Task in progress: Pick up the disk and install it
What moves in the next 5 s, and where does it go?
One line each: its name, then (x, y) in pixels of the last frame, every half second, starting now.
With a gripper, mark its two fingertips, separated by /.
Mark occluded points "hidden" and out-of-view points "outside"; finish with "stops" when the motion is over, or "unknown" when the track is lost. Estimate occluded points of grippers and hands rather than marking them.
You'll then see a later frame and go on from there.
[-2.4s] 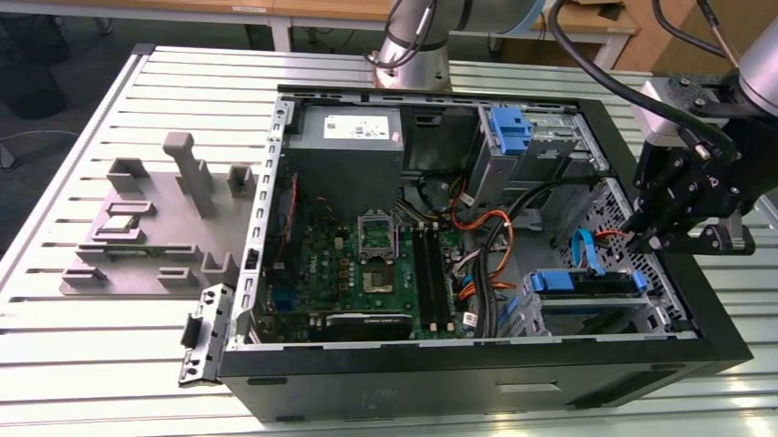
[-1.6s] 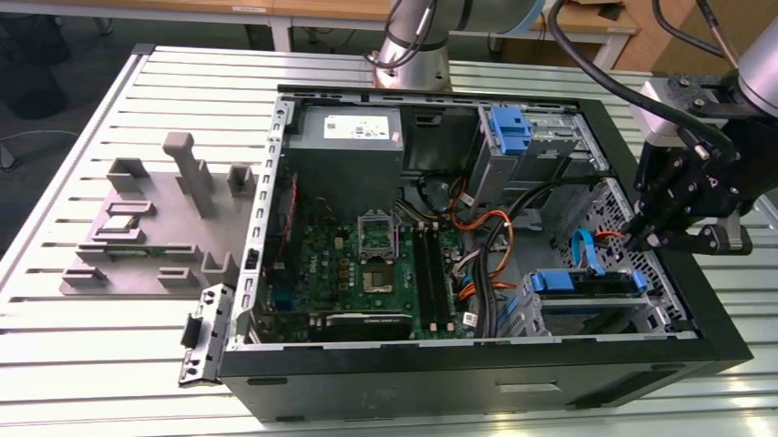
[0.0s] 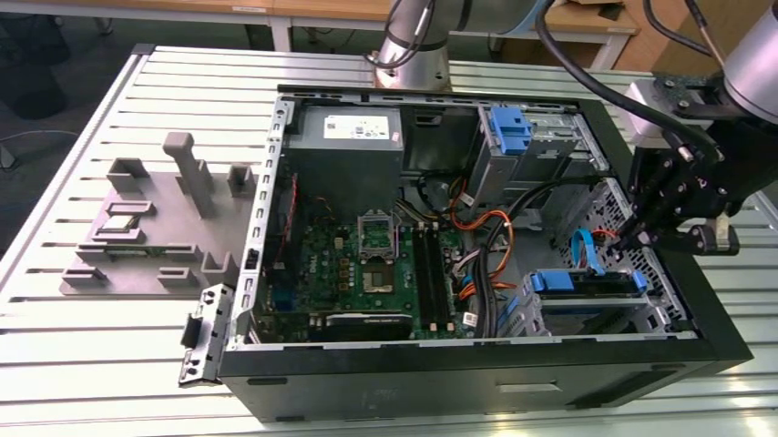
orange power cable with black connector: (608, 237) (608, 239) (607, 244) (607, 248) (607, 252) stops
gripper: (628, 238)/(630, 243) (630, 242)/(632, 248) (629, 248)/(632, 254) (630, 254)/(633, 260) (632, 260)/(634, 266) (632, 264)/(635, 271) (632, 266)/(634, 272) stops

